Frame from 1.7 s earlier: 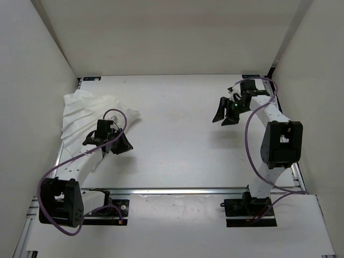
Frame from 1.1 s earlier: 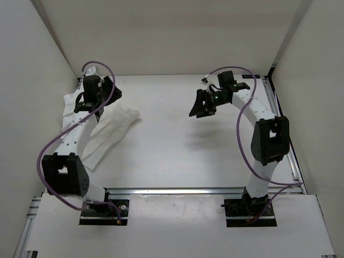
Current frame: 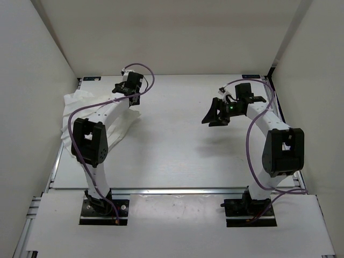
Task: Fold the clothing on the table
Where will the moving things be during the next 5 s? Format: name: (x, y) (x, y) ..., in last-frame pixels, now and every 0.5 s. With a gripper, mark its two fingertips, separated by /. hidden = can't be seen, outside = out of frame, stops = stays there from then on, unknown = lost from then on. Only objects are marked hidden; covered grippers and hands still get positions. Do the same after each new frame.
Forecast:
white pleated skirt: (94, 125) (121, 128) (148, 131) (175, 134) (179, 138) (181, 142) (183, 145) (185, 145) (188, 142) (195, 136) (202, 130)
robot's left gripper: (120, 103)/(131, 102) (122, 107)/(126, 106) (168, 92)/(168, 92) (140, 107)/(140, 107) (139, 135)/(139, 135) (143, 134)/(143, 134) (157, 145)/(159, 145) (144, 121)/(151, 120) (162, 158)/(162, 158) (155, 147)/(155, 147) (169, 117)/(174, 118)
robot's right gripper: (202, 122)/(208, 125) (201, 121)/(207, 123) (207, 118)/(213, 122) (208, 124)/(214, 128) (198, 118)/(205, 121) (173, 126)/(180, 125) (174, 128)/(182, 127) (178, 133)/(185, 132) (185, 128)/(185, 128) (187, 133)/(187, 133) (193, 137)/(193, 137)

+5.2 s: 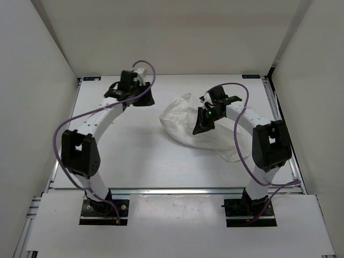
white pleated skirt: (204, 128) (204, 128) (204, 128) (206, 128) (206, 129) (203, 132) (201, 135) (202, 133) (196, 140) (198, 141) (186, 70)
robot's left gripper: (148, 103)/(155, 103) (148, 118)/(154, 116) (161, 117)/(169, 116) (167, 123)/(167, 123) (174, 129)/(174, 129) (162, 128)/(162, 128) (155, 131)/(155, 131) (154, 119)/(154, 119) (148, 120)/(148, 120) (156, 124)/(156, 124) (149, 60)/(149, 60)
robot's right gripper: (193, 133)/(193, 133) (193, 130)/(193, 130) (198, 131)/(198, 131) (195, 115)/(203, 117) (184, 110)/(196, 110) (202, 116)/(215, 114) (214, 117)/(214, 117) (217, 111)/(217, 111) (214, 121)/(214, 121) (210, 116)/(210, 116) (219, 67)/(219, 67)

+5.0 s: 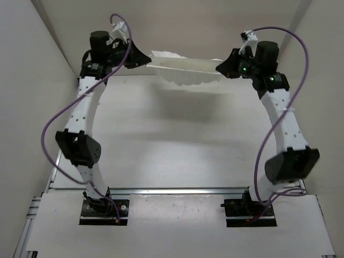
white pleated skirt: (185, 69) (178, 133) (179, 156) (179, 157) (182, 150) (183, 144) (181, 146) (182, 137) (187, 125) (191, 115) (190, 115)
robot's left gripper: (150, 60)/(150, 60) (148, 154)/(148, 154) (142, 157)/(148, 155) (149, 145)/(149, 145) (153, 132)/(153, 132) (156, 123)/(156, 123) (155, 127)/(155, 127) (156, 129)/(156, 129) (155, 123)/(155, 123) (156, 135)/(162, 133) (168, 143)/(175, 141)
robot's right gripper: (219, 68)/(219, 68) (210, 155)/(210, 156) (213, 159)/(217, 161) (214, 161)/(214, 161) (214, 134)/(214, 134) (207, 115)/(207, 115) (211, 165)/(211, 165) (208, 129)/(208, 129) (208, 108)/(216, 108) (223, 121)/(232, 122) (224, 119)/(233, 120)

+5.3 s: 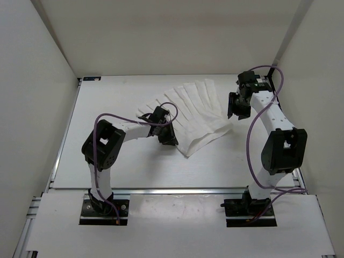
white pleated skirt: (189, 114) (182, 114) (175, 115) (174, 116) (173, 118) (170, 119) (169, 119) (170, 119) (174, 121) (180, 122) (183, 123)
robot's left gripper: (175, 144)/(178, 144) (155, 134)/(155, 134) (155, 139)/(155, 139) (154, 139)/(154, 139) (151, 139)/(151, 139) (147, 140)/(147, 140) (148, 141)/(148, 141) (148, 142)/(148, 142) (146, 142)/(146, 142) (149, 144)/(153, 142) (158, 153)/(162, 152)
robot's right gripper: (229, 118)/(238, 119) (217, 129)/(226, 129) (202, 125)/(209, 125) (205, 123)/(212, 122) (211, 137)/(211, 137) (213, 143)/(220, 142) (203, 138)/(210, 137) (203, 138)/(207, 139) (204, 140)/(204, 140) (218, 136)/(218, 136) (216, 142)/(216, 142)

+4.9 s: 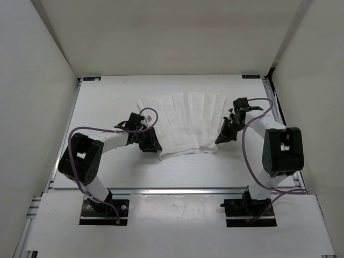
robot's left gripper: (157, 151)/(161, 149) (154, 156)/(158, 155) (156, 156)/(159, 154) (158, 157)/(162, 156) (163, 155)/(167, 154) (165, 154)/(165, 154) (147, 147)/(147, 147) (144, 154)/(148, 154) (138, 155)/(145, 152) (147, 154)/(153, 150) (157, 153)/(157, 153)
robot's right gripper: (216, 142)/(216, 142) (217, 142)/(217, 142) (216, 142)/(216, 142) (216, 142)/(216, 142) (216, 142)/(216, 142) (217, 141)/(217, 141) (214, 147)/(214, 147) (214, 153)/(214, 153) (215, 155)/(218, 157) (213, 160)/(217, 162) (211, 158)/(211, 158)

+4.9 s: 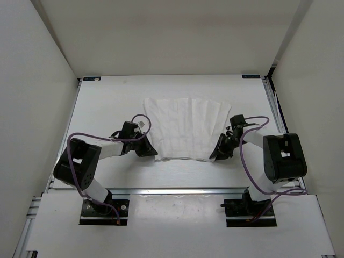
white pleated skirt: (185, 128) (185, 119) (184, 115) (183, 136) (188, 128) (182, 77) (182, 94) (183, 119) (183, 139) (182, 145) (182, 156)
robot's left gripper: (157, 153)/(157, 153) (152, 133)/(152, 133) (152, 126)/(152, 126) (147, 147)/(147, 147) (149, 127)/(149, 127) (147, 70)/(147, 70) (141, 102)/(141, 102) (144, 108)/(144, 108) (159, 101)/(159, 101) (151, 125)/(151, 125) (147, 148)/(147, 148)
robot's right gripper: (211, 158)/(212, 159) (213, 132)/(213, 132) (214, 127)/(214, 127) (216, 150)/(216, 150) (213, 126)/(213, 126) (218, 71)/(218, 71) (204, 128)/(204, 128) (216, 120)/(216, 120) (216, 114)/(216, 114) (210, 144)/(210, 144) (207, 173)/(207, 173)

